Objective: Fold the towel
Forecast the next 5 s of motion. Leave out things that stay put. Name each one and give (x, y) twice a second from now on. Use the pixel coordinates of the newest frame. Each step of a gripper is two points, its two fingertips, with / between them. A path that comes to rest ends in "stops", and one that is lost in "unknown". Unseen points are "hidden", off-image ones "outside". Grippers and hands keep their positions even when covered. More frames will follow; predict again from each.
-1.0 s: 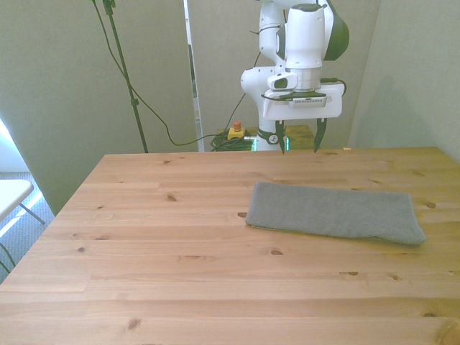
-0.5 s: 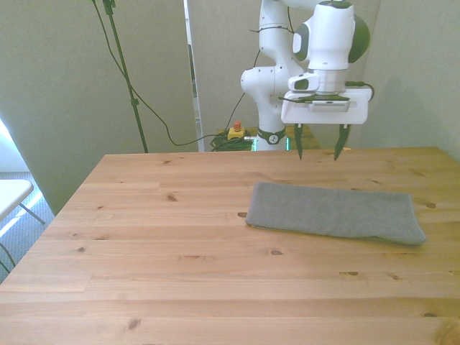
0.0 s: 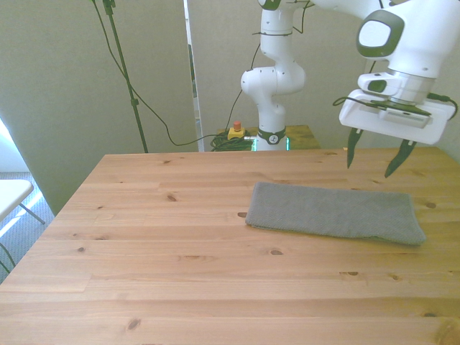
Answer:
gray towel: (334, 212) (334, 212) (334, 212) (334, 212) (334, 212) (334, 212) (334, 212) (332, 212) (327, 211) (323, 211) (321, 210)
gripper: (350, 165)/(385, 174) (393, 186)/(426, 202) (403, 203)/(434, 221) (412, 208)/(440, 227) (404, 206)/(429, 224) (394, 205)/(419, 222) (377, 203)/(402, 219) (367, 204)/(393, 220) (365, 209)/(384, 221) (373, 216)/(377, 219) (376, 211)/(376, 211)

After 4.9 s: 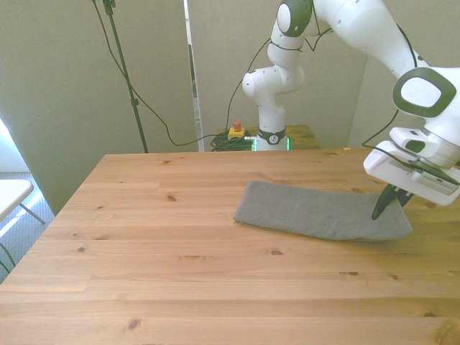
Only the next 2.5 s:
gray towel: (323, 211) (313, 205) (297, 200) (285, 199) (279, 200) (274, 202)
gripper: (377, 216)/(377, 217) (361, 185)/(361, 185) (322, 170)/(322, 170) (286, 169)/(286, 169) (267, 175)/(267, 175) (261, 174)/(269, 177)

